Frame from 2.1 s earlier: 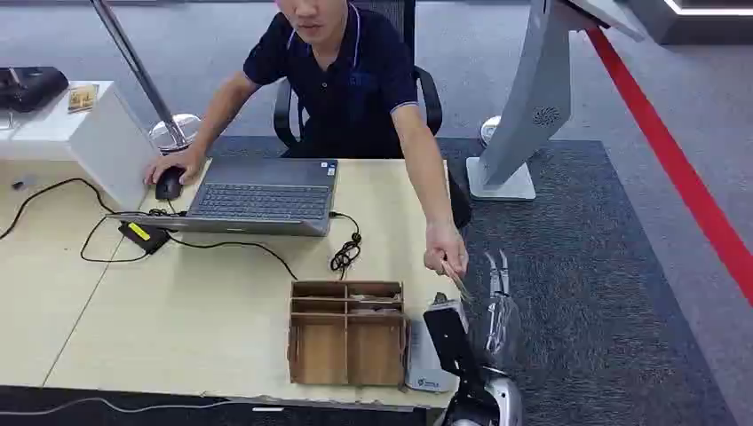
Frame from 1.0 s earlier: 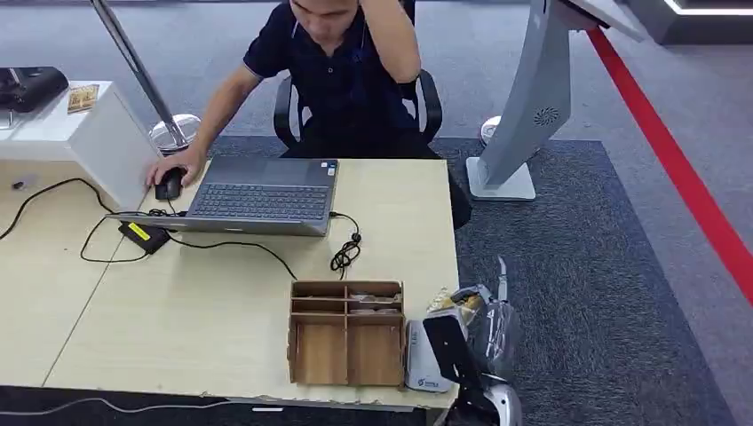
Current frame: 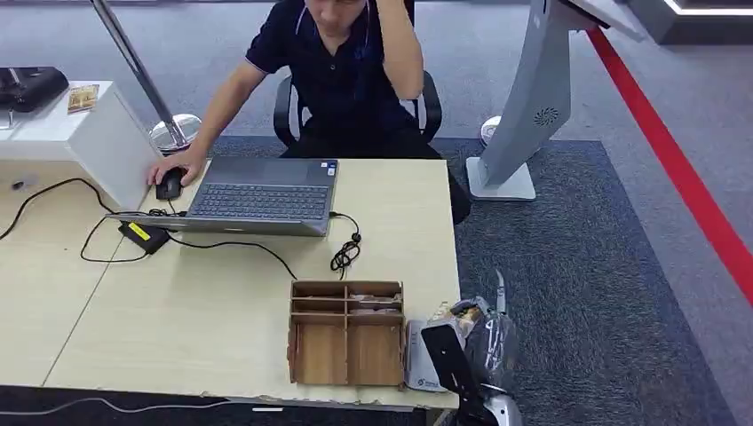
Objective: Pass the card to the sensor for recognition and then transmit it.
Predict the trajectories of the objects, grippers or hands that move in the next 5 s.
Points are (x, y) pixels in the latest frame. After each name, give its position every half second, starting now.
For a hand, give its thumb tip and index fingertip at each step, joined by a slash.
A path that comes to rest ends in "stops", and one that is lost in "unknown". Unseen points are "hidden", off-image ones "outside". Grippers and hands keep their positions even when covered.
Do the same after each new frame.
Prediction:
yellow printed card: (454, 319) (454, 319) (454, 319) (454, 319) (453, 331) (451, 348) (450, 353) (448, 358) (444, 366) stops
robot hand: (446, 324)/(452, 309) (446, 324)/(452, 311) (446, 324)/(452, 311) (446, 324)/(452, 311) (443, 335)/(448, 322) (438, 352)/(443, 339) (436, 356)/(441, 343) (434, 360)/(439, 349) (433, 366)/(437, 354) stops
human hand on the right: outside (374, 33)/(362, 52) (388, 35)/(369, 54) (391, 35)/(370, 53) (390, 35)/(369, 53) (390, 36)/(368, 53) (392, 40)/(367, 53) (394, 42)/(367, 52) (404, 38)/(379, 45) (420, 38)/(409, 36) (443, 91)/(436, 100)

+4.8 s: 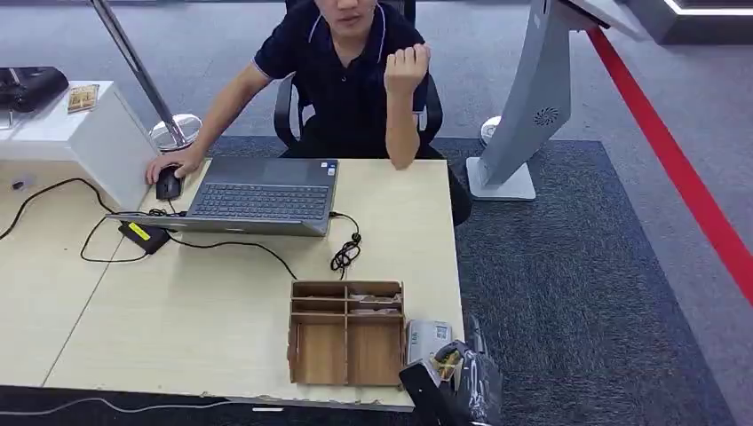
yellow printed card: (442, 367) (441, 366) (439, 358) (441, 319) (444, 280) (418, 241) (337, 58) (332, 58) (328, 74) (324, 81) (322, 82)
robot hand: (431, 367)/(435, 355) (429, 367)/(434, 355) (427, 361)/(432, 349) (431, 322)/(435, 308) (435, 284)/(439, 267) (432, 265)/(449, 235) (415, 278)/(479, 220) (403, 291)/(455, 233) (390, 308)/(434, 243) (380, 317)/(416, 249) (369, 321)/(398, 253)
human hand on the right: (428, 49)/(420, 55) (465, 153)/(461, 168) (465, 160)/(462, 175) (437, 200)/(445, 224) (408, 240)/(428, 273) (402, 215)/(402, 237) (346, 61)/(338, 55) (346, 71)/(333, 66) (336, 77)/(319, 73) (331, 78)/(312, 74) (329, 80)/(310, 77)

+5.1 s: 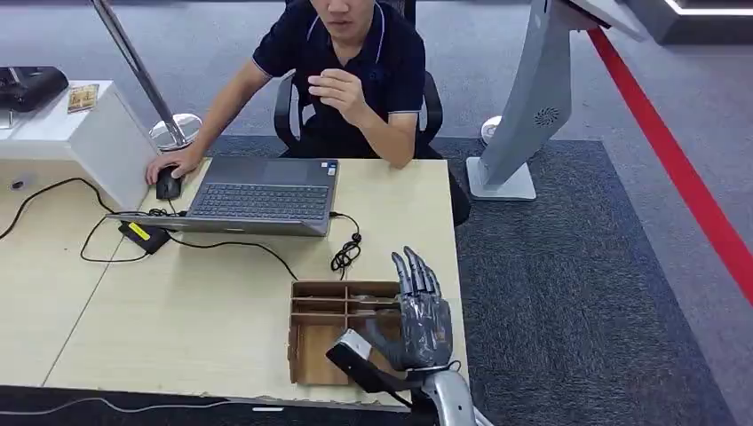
yellow printed card: (321, 82) (313, 84) (312, 82) (312, 87) (313, 95) (315, 91) hidden hidden hidden hidden hidden
robot hand: (367, 321)/(394, 254) (362, 324)/(386, 257) (361, 326)/(385, 259) (361, 326)/(385, 259) (366, 318)/(382, 260) (371, 312)/(379, 269) stops
human hand on the right: (328, 80)/(309, 78) (316, 84)/(299, 85) (315, 84)/(298, 86) (315, 86)/(296, 88) (314, 91)/(296, 95) (318, 87)/(296, 89) (323, 85)/(307, 91) (325, 84)/(310, 90) stops

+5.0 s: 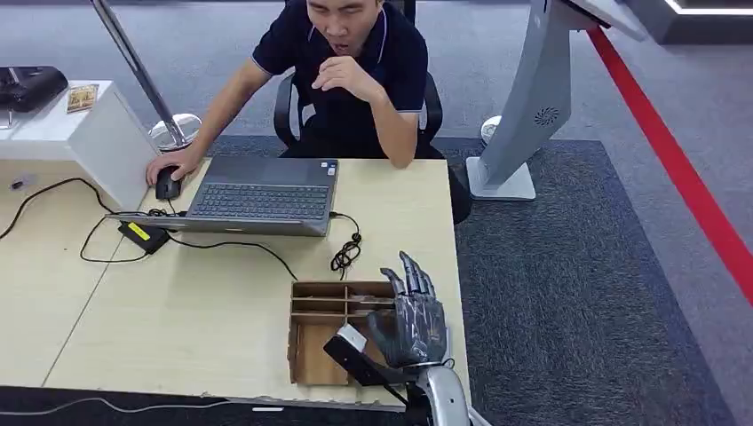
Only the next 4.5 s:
yellow printed card: hidden hidden hidden hidden hidden hidden (338, 102) (424, 167) (409, 231) (359, 160)
yellow printed card: (375, 299) (375, 299) (375, 299) (375, 300) (389, 292) (412, 277) (434, 263) (434, 252) (415, 247) (361, 158)
robot hand: (372, 312)/(381, 271) (374, 311)/(378, 280) (374, 311)/(379, 281) (376, 310)/(385, 286) (392, 304)/(399, 286) (417, 294)/(418, 279) (443, 285)/(436, 272) (447, 275)/(436, 264) (428, 262)/(419, 252) (401, 259)/(428, 213)
human hand on the right: (328, 80)/(313, 86) (329, 79)/(313, 85) (329, 81)/(314, 88) (328, 78)/(312, 84) (333, 82)/(317, 87) (343, 92)/(329, 98) (354, 101)/(340, 108) (431, 163)/(429, 178) (414, 210)/(416, 229) (371, 149)/(362, 161)

